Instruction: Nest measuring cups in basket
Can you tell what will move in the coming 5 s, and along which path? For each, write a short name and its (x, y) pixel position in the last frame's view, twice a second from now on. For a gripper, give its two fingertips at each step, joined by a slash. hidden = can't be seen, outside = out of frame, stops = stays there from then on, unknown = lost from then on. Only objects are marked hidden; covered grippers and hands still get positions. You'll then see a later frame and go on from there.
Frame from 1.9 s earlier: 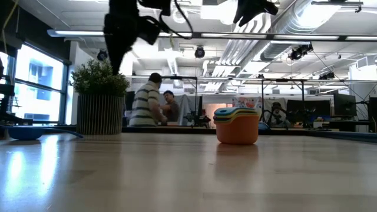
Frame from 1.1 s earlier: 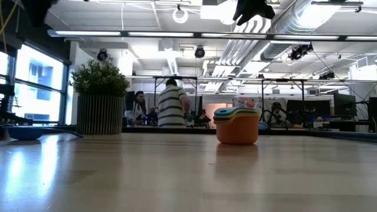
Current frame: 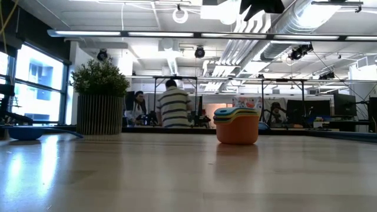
red measuring cup: hidden hidden hidden hidden hidden (34, 113) (87, 81) (146, 48) (172, 41) (186, 38) (201, 28)
robot's left gripper: outside outside outside outside outside outside (92, 82)/(92, 82) (132, 57)/(132, 57) (161, 52)/(160, 52) (176, 49)/(176, 49) (187, 42)/(186, 42)
robot's right gripper: (240, 16)/(244, 21) (240, 15)/(244, 20) (240, 15)/(244, 21) (240, 15)/(244, 20) (240, 15)/(244, 20) (240, 19)/(245, 23) (236, 8)/(240, 16) outside (216, 5)/(219, 15) (206, 6)/(208, 19) (206, 12)/(210, 27)

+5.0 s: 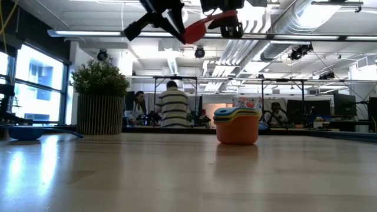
red measuring cup: (201, 28) (204, 26) (205, 26) (211, 27) (226, 30) (246, 16) (255, 28) (250, 42) (244, 53) (239, 66) (237, 86)
robot's left gripper: (187, 42)/(186, 42) (189, 40)/(189, 40) (191, 39)/(187, 43) (192, 32)/(188, 37) (181, 19)/(181, 24) (148, 24)/(150, 27) (125, 20)/(126, 22) (114, 16)/(116, 19) (110, 17)/(111, 19) stops
robot's right gripper: (206, 12)/(210, 27) (209, 20)/(209, 21) (209, 20)/(209, 20) (216, 24)/(216, 24) (226, 29)/(226, 29) (247, 14)/(247, 14) (256, 26)/(256, 26) (244, 37)/(244, 37) (246, 40)/(246, 40) (232, 58)/(232, 58) (230, 78)/(230, 78)

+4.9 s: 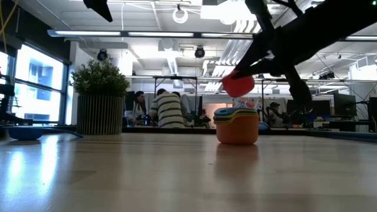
red measuring cup: (238, 84) (234, 95) (233, 100) (233, 105) (232, 103) (232, 103) (232, 111) stops
robot's right gripper: (231, 75)/(231, 75) (227, 88)/(227, 88) (224, 95)/(224, 95) (224, 95)/(227, 100) (224, 86)/(230, 97) (228, 73)/(232, 83) (224, 63)/(228, 74) (208, 46)/(213, 58) (227, 9)/(233, 20) (260, 57)/(267, 63) (256, 97)/(263, 100)

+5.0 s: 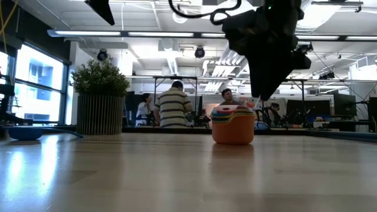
dark blue measuring cup: (32, 132) (32, 132) (32, 132) (32, 132) (32, 132) (32, 132) (32, 132) (32, 132) (32, 132) (37, 132) (42, 132)
robot's left gripper: (113, 24)/(114, 25) (113, 24)/(114, 25) (113, 24)/(114, 25) (111, 28)/(112, 27) (95, 32)/(100, 30) (82, 36)/(88, 35) (60, 64)/(65, 65) (28, 99)/(33, 102) (21, 112)/(25, 115) (23, 119)/(28, 121) (16, 132)/(20, 134)
robot's right gripper: (256, 97)/(263, 100) (244, 112)/(252, 114) (239, 109)/(248, 112) (227, 61)/(235, 63) (229, 24)/(233, 26) (234, 34)/(236, 36) (236, 37)/(237, 39) stops

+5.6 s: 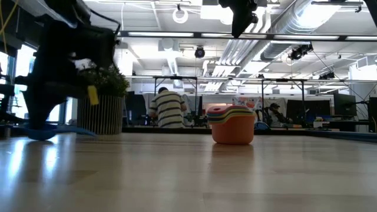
dark blue measuring cup: (48, 132) (98, 93) (133, 51) (144, 30) (148, 24) (154, 20) (160, 16) (164, 14) (166, 14) (187, 21) (217, 32)
robot's left gripper: (34, 129)/(34, 129) (97, 95)/(97, 95) (138, 50)/(138, 50) (146, 34)/(146, 34) (147, 28)/(147, 28) (150, 24)/(150, 24) (160, 16)/(160, 16) (166, 12)/(166, 12) (165, 13)/(165, 13) (167, 13)/(164, 16) (153, 20)/(152, 22)
robot's right gripper: (233, 37)/(235, 39) (231, 25)/(234, 29) (227, 1)/(231, 8) outside outside outside outside outside outside (196, 9)/(196, 9) (227, 21)/(227, 21)

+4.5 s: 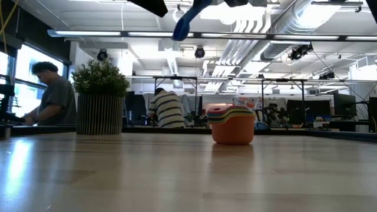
dark blue measuring cup: (187, 21) (217, 32) (215, 36) (231, 51) (251, 69) (250, 61) (249, 55) (240, 60) (229, 69) (220, 78) (219, 84)
robot's left gripper: (167, 13)/(164, 16) (153, 20)/(152, 22) (136, 27)/(135, 28) (125, 34)/(124, 36) (124, 36)/(124, 38) (123, 35)/(123, 37) stops
robot's right gripper: (196, 9)/(196, 9) (227, 21)/(227, 21) (226, 23)/(226, 23) (252, 58)/(252, 58) (263, 66)/(263, 66) (253, 50)/(253, 50) (245, 48)/(245, 48) (240, 38)/(241, 38) (220, 27)/(220, 27) (210, 63)/(210, 63) (210, 70)/(210, 70)

